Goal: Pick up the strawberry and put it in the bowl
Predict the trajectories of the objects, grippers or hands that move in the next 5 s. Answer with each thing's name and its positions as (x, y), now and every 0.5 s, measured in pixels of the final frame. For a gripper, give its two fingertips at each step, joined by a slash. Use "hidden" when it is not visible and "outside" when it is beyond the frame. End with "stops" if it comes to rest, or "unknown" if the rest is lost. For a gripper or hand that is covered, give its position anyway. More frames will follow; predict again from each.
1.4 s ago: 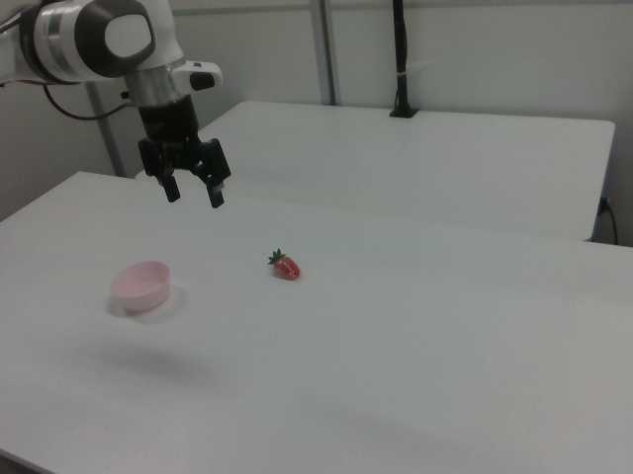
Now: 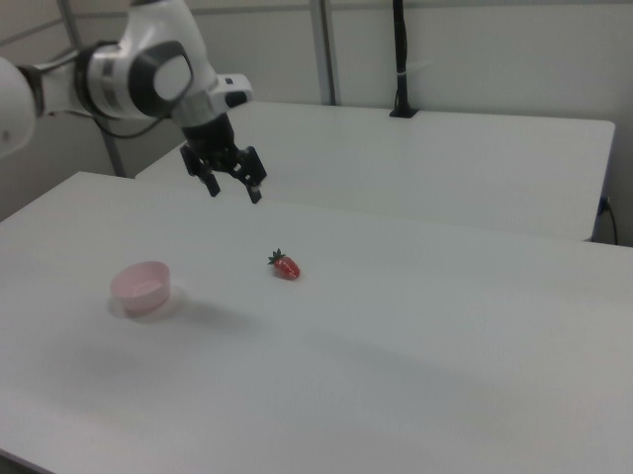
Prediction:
red strawberry: (285, 266) (285, 266) (285, 266) (285, 266) (285, 265) (284, 265) (284, 265) (283, 259) (270, 236) (226, 219) (173, 249)
gripper: (254, 200)/(216, 194) (281, 214)/(245, 209) (287, 243)/(249, 245) (306, 266)/(268, 280) (300, 272)/(266, 286) (301, 265)/(271, 277) (296, 268)/(276, 276) (294, 268)/(279, 274) (290, 239)/(277, 244) (225, 223)/(210, 229) (173, 247)/(154, 252)

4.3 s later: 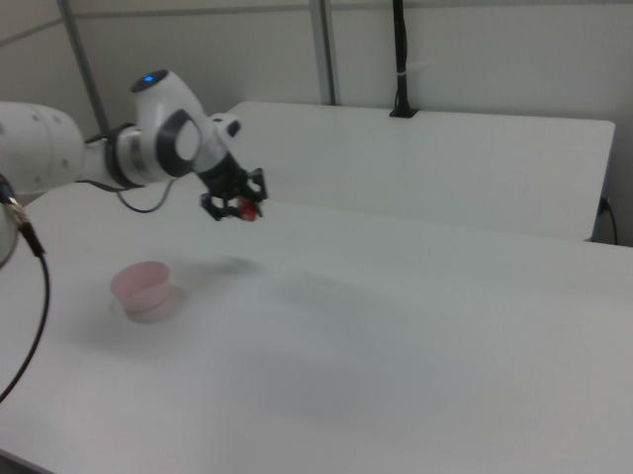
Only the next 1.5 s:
red strawberry: (246, 207) (194, 237) (157, 264) (148, 282)
gripper: (259, 214)/(246, 221) (185, 239)/(169, 244) (161, 257)/(135, 263) (157, 253)/(116, 259)

